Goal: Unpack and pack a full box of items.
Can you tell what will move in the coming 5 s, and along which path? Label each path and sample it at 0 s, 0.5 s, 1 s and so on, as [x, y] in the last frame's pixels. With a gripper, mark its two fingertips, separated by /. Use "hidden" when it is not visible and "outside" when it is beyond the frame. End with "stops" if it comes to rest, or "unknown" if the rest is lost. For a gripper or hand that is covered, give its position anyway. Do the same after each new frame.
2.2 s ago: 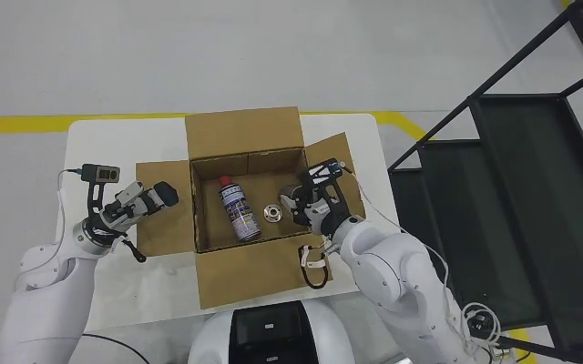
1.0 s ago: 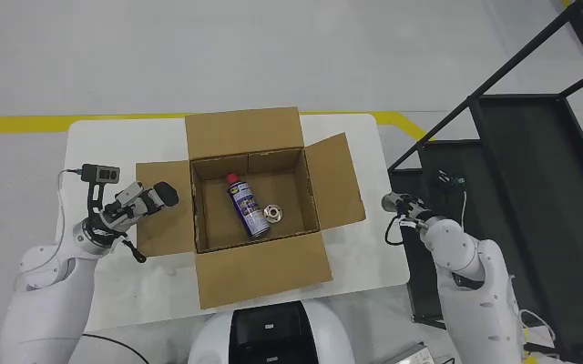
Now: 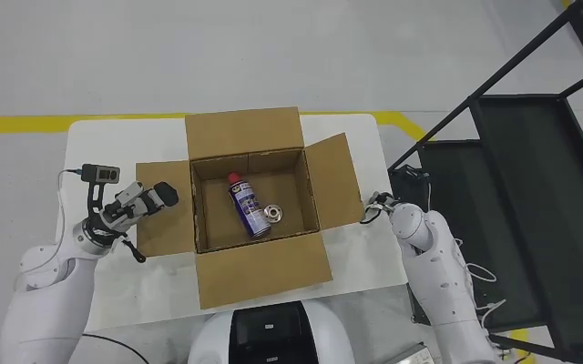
robot's right gripper: [375, 193]/[390, 201] [372, 191]/[387, 199] [371, 178]/[405, 203] [360, 153]/[403, 164] [266, 198]/[318, 181] [249, 211]/[297, 188] [241, 213]/[289, 186] [222, 220]/[260, 188] [223, 215]/[261, 186] [224, 216]/[260, 191] [230, 208]/[249, 195]

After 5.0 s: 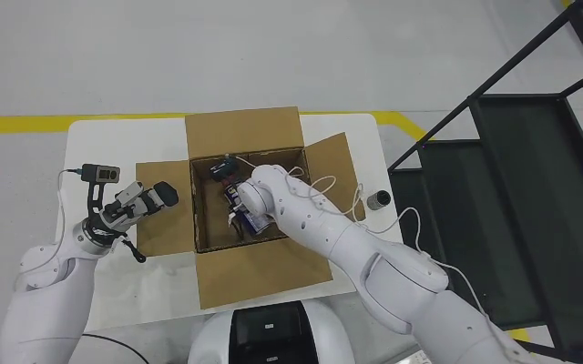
blue WD-40 spray can: [246, 205] [239, 198] [264, 188] [304, 187] [311, 190] [317, 189] [396, 193] [438, 199] [431, 202] [411, 213] [399, 220]
robot's right gripper: [230, 208]/[250, 196] [226, 200]/[248, 186] [245, 186]/[270, 169] [294, 191]/[312, 172] [298, 196]/[315, 175] [298, 196]/[315, 175] [407, 183]/[415, 166] [429, 204]/[435, 188] [429, 204]/[435, 188] [395, 215]/[405, 202] [390, 218]/[406, 206]

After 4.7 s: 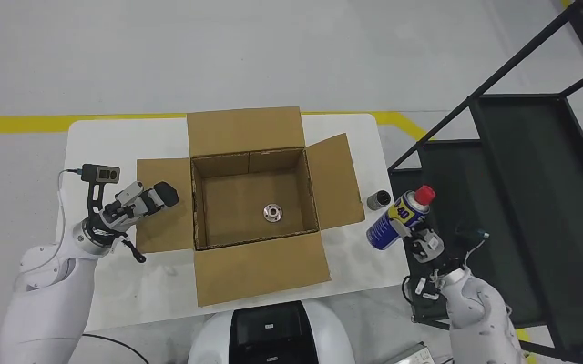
robot's right gripper: [392, 217]/[404, 205] [389, 220]/[407, 208] [389, 220]/[407, 208] [383, 218]/[404, 210] [377, 212]/[399, 206] [375, 216]/[403, 209] [374, 234]/[414, 219] [373, 236]/[421, 206] [345, 218]/[389, 176] [342, 219]/[385, 176] [290, 217]/[330, 168]

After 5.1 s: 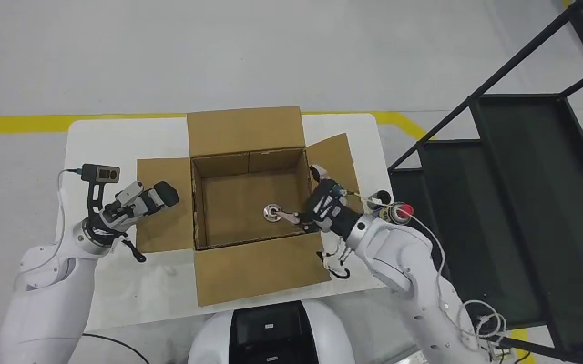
robot's right gripper: [275, 217]/[313, 167] [258, 217]/[294, 175] [258, 217]/[294, 175] [258, 217]/[294, 175] [249, 225]/[282, 185] [250, 220]/[284, 188] [251, 224]/[284, 192] [253, 228]/[286, 198] [260, 222]/[281, 205] [267, 215]/[277, 206] [271, 210]/[271, 210]

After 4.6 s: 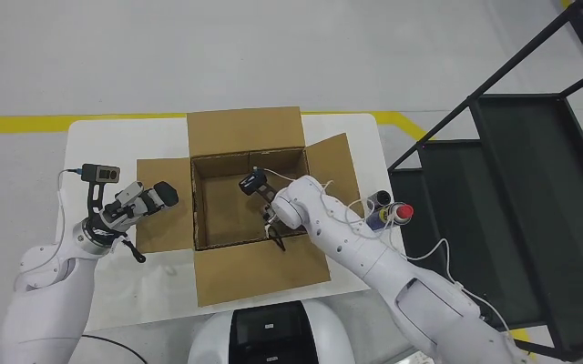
round silver metal flange: [272, 213] [272, 213] [272, 213] [272, 213] [272, 213] hidden hidden [263, 202] [263, 202] [268, 203] [281, 208]
robot's right gripper: [267, 214]/[276, 206] [271, 210]/[271, 210] [256, 222]/[281, 200] [260, 218]/[275, 204] [263, 215]/[274, 206] [265, 215]/[271, 210] [261, 208]/[266, 203] [259, 202]/[265, 197] [259, 202]/[265, 197] [260, 202]/[266, 197] [279, 206]/[285, 200]

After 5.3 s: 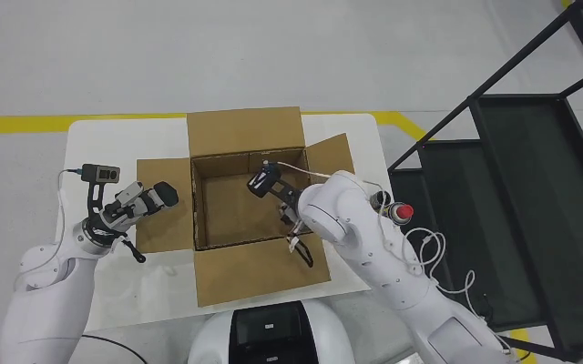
round silver metal flange: [289, 211] [290, 214] [295, 216] [320, 220] [353, 232] [367, 242] [369, 249] [370, 255] [366, 258] [362, 259] [362, 260]
robot's right gripper: [284, 210]/[289, 203] [285, 218]/[290, 211] [288, 217]/[294, 210] [310, 221]/[315, 214] [359, 234]/[365, 227] [361, 240]/[366, 233] [369, 253]/[375, 248] [368, 257]/[374, 253] [360, 255]/[366, 251] [351, 265]/[374, 252] [349, 286]/[385, 259]

